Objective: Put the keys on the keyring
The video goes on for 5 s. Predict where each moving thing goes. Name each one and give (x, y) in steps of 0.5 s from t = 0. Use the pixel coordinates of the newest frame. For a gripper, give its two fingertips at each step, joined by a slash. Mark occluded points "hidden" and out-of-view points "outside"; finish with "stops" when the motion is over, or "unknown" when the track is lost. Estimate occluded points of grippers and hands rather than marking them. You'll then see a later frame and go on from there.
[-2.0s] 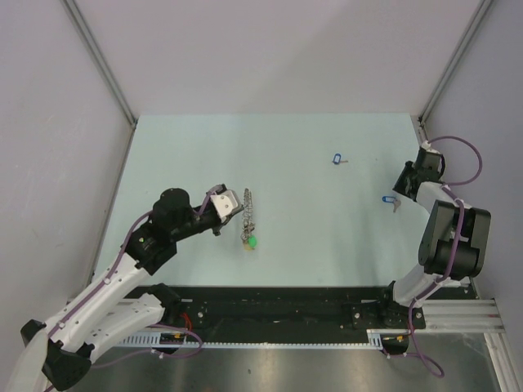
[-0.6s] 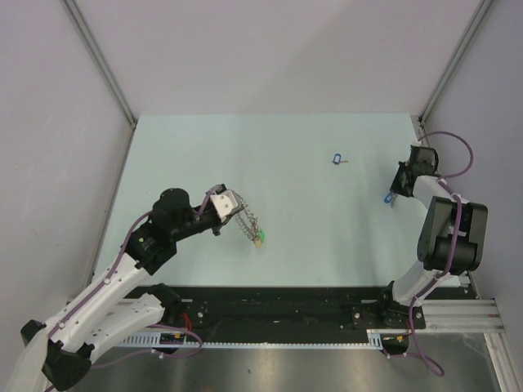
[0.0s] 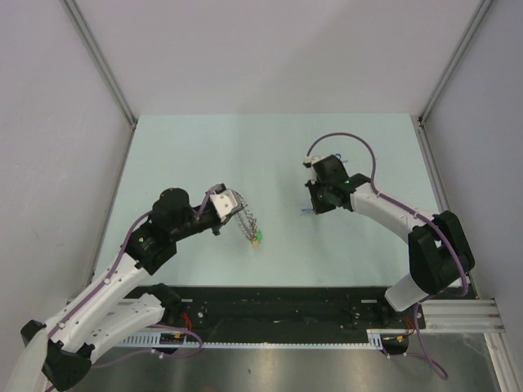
key with blue tag: (309, 211) (308, 228) (314, 246) (312, 252) (306, 248) stops
robot's right gripper: (316, 209)/(316, 209) (311, 227)/(311, 227) (324, 242)/(324, 242) (312, 250)/(312, 250) (296, 245)/(302, 238) (307, 240)/(316, 235) (309, 243)/(315, 241) (311, 250)/(316, 248) (310, 250)/(313, 249) (309, 250)/(310, 250) (307, 246)/(307, 246)

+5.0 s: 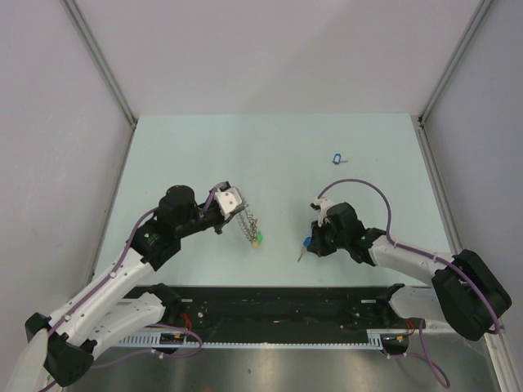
key with blue tag: (306, 247) (299, 248) (299, 247) (296, 245) stops
robot's right gripper: (308, 248)/(308, 248) (302, 247)/(302, 247) (302, 244)/(302, 244) (300, 242)/(300, 242) (290, 233)/(290, 233) (300, 248)/(300, 248) (301, 251)/(302, 251) (297, 248)/(301, 244) (304, 251)/(309, 247) (300, 249)/(305, 245) (300, 251)/(305, 248)

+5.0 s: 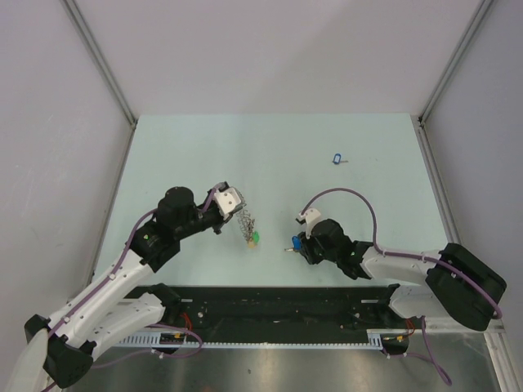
large keyring with small rings and tags: (244, 218) (244, 218) (245, 219) (249, 224) (263, 210) (265, 218) (268, 230) (266, 224) (269, 230) stops
key with blue tag: (294, 245) (294, 245) (299, 244) (299, 224) (289, 189) (281, 213) (276, 219) (277, 218) (276, 222) (275, 224) (274, 226)
robot's left gripper: (241, 206)/(241, 206) (242, 206)/(242, 206) (242, 207)/(242, 207) (247, 210)/(247, 210) (259, 200)/(259, 200) (261, 205)/(261, 205) (266, 217)/(266, 217) (265, 216)/(265, 216) (266, 217)/(266, 217) stops
robot's right gripper: (300, 251)/(305, 248) (301, 248)/(302, 248) (302, 242)/(302, 242) (304, 221)/(304, 221) (292, 185)/(292, 185) (285, 206)/(285, 206) (281, 214)/(281, 214) (280, 215)/(280, 215) (279, 218)/(279, 218) (277, 220)/(277, 220) (276, 223)/(276, 223)

